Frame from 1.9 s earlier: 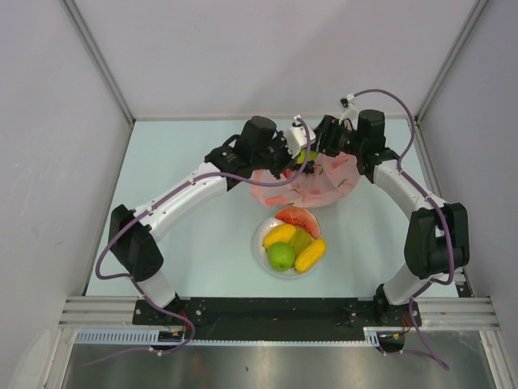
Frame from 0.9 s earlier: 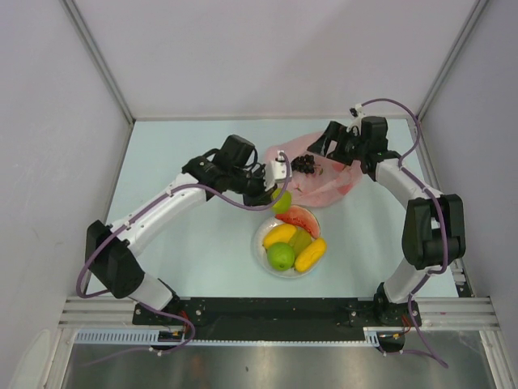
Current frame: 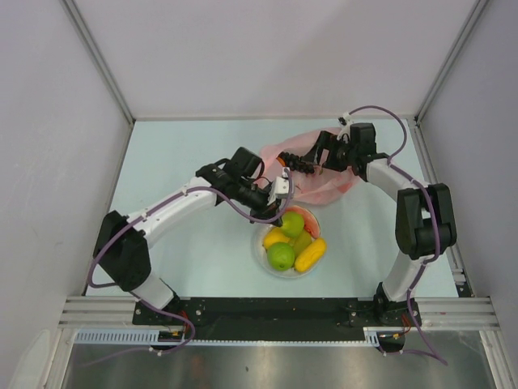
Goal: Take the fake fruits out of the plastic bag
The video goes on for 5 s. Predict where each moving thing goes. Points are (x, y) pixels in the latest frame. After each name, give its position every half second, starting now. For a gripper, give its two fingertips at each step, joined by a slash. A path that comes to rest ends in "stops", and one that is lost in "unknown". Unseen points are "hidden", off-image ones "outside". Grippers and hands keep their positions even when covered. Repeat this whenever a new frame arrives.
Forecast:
green pear: (291, 224) (295, 225) (302, 220) (308, 223) (308, 223) (308, 223) (308, 223) (308, 223) (308, 224) stops
watermelon slice: (300, 220) (302, 218) (305, 212) (308, 206) (308, 206) (308, 206) (308, 205) (304, 203) (295, 202) (283, 208) (275, 221)
robot's left gripper: (282, 225)/(282, 225) (284, 226)/(283, 233) (280, 216)/(279, 230) (253, 145)/(265, 159) (247, 161)/(263, 175) (255, 168)/(269, 183) stops
robot's right gripper: (304, 159)/(322, 165) (304, 160)/(322, 166) (303, 161)/(321, 166) (296, 157)/(316, 156) (303, 151)/(323, 139) (325, 199)/(332, 188) (326, 213)/(330, 206) (320, 209)/(321, 207) (312, 209)/(312, 207) (302, 205)/(302, 203) (293, 213)/(292, 210)

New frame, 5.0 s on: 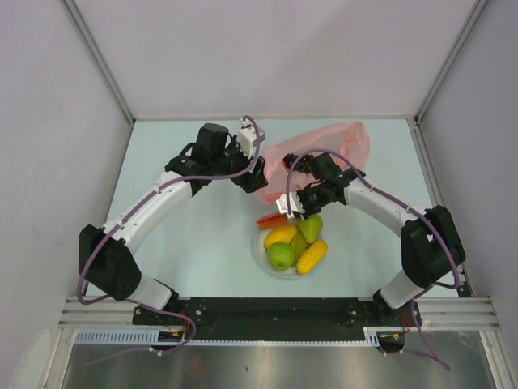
pink plastic bag: (313, 160) (313, 160) (313, 160) (312, 165) (314, 166) (310, 173) (305, 174) (300, 175) (298, 174) (298, 172) (298, 167)
red-orange mango: (287, 166) (287, 166) (287, 166) (287, 167) (287, 167) (283, 168) (283, 171) (282, 173) (280, 175) (280, 172) (283, 165)
robot's left gripper: (252, 168)/(267, 183) (251, 170)/(267, 185) (251, 170)/(266, 185) (255, 175)/(269, 190) (269, 185)/(269, 185) (260, 194)/(260, 194) (257, 196)/(257, 196) (250, 197)/(250, 197) (251, 199)/(251, 199) (252, 197)/(252, 197) (247, 180)/(247, 180)
robot's right gripper: (293, 213)/(292, 210) (293, 221)/(287, 208) (295, 213)/(289, 194) (305, 172)/(312, 160) (325, 174)/(332, 167) (341, 193)/(350, 184) (321, 166)/(327, 160) (276, 163)/(286, 154) (269, 172)/(283, 161) (268, 174)/(277, 166) (274, 157)/(283, 147)

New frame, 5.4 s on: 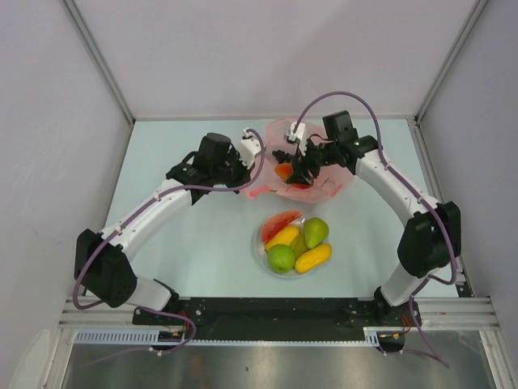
pink plastic bag: (300, 163) (300, 162) (300, 162) (300, 162) (300, 162) (302, 162) (305, 160) (313, 149) (314, 169) stops
red-orange mango: (292, 176) (295, 216) (301, 234) (299, 234) (298, 240) stops
dark grape bunch: (288, 160) (291, 161) (291, 161) (291, 161) (291, 161) (292, 161) (292, 162) hidden (303, 165) stops
robot's left gripper: (250, 179)/(250, 179) (251, 178)/(251, 178) (253, 181)/(253, 181) (253, 182)/(253, 182) (253, 183)/(253, 183) (253, 181)/(253, 181) (259, 170)/(259, 170) (275, 115)/(275, 115) (268, 183)/(268, 183) (271, 177)/(271, 177) (272, 178)/(272, 178)
robot's right gripper: (286, 181)/(290, 166) (296, 227)/(291, 212) (293, 239)/(297, 228) (289, 235)/(295, 226) (288, 239)/(298, 223) (283, 181)/(294, 168) (297, 168)/(304, 164) (340, 133)/(352, 130) (333, 181)/(350, 174) (321, 175)/(331, 168) (314, 165)/(322, 157)

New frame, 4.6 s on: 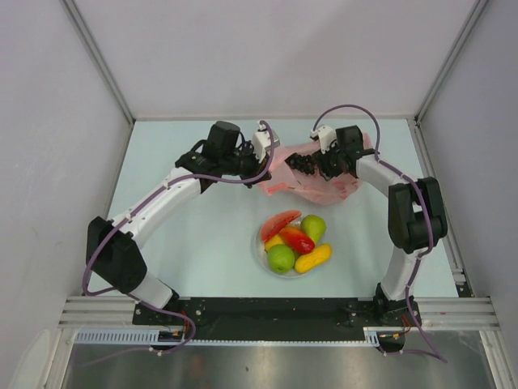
dark grape bunch: (302, 163) (302, 163) (303, 163) (305, 153) (303, 160) (309, 166) (332, 170) (300, 193) (296, 204) (295, 212) (291, 215)
robot's left gripper: (271, 177)/(271, 177) (272, 179)/(272, 179) (273, 178)/(273, 178) (274, 167)/(274, 167) (269, 152)/(269, 152) (255, 148)/(274, 166) (211, 138)/(238, 158) (207, 155)/(232, 170) (210, 162)/(234, 175) stops
robot's right gripper: (321, 173)/(330, 166) (313, 166)/(319, 159) (316, 168)/(316, 168) (315, 146)/(315, 146) (313, 156)/(313, 156) (315, 169)/(315, 169) (334, 171)/(334, 171) (307, 190)/(307, 190) (305, 201)/(305, 201) (304, 212)/(304, 212) (300, 211)/(300, 211)

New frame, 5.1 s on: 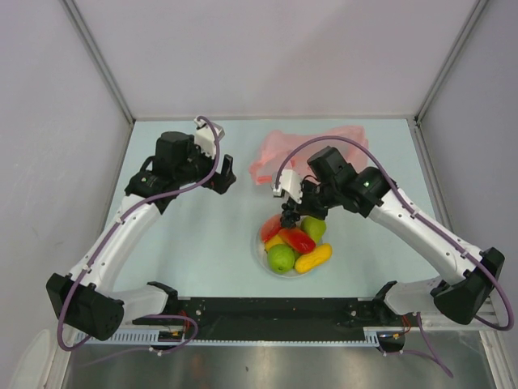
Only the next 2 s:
dark grape bunch: (291, 216) (288, 233) (288, 238) stops
robot's left gripper: (210, 164)/(234, 178) (209, 166)/(233, 180) (212, 166)/(235, 181) (211, 167)/(234, 181) (192, 164)/(220, 174)
robot's right gripper: (299, 213)/(299, 213) (300, 233)/(300, 232) (310, 247)/(309, 230) (330, 232)/(335, 207) (392, 207)/(423, 207)

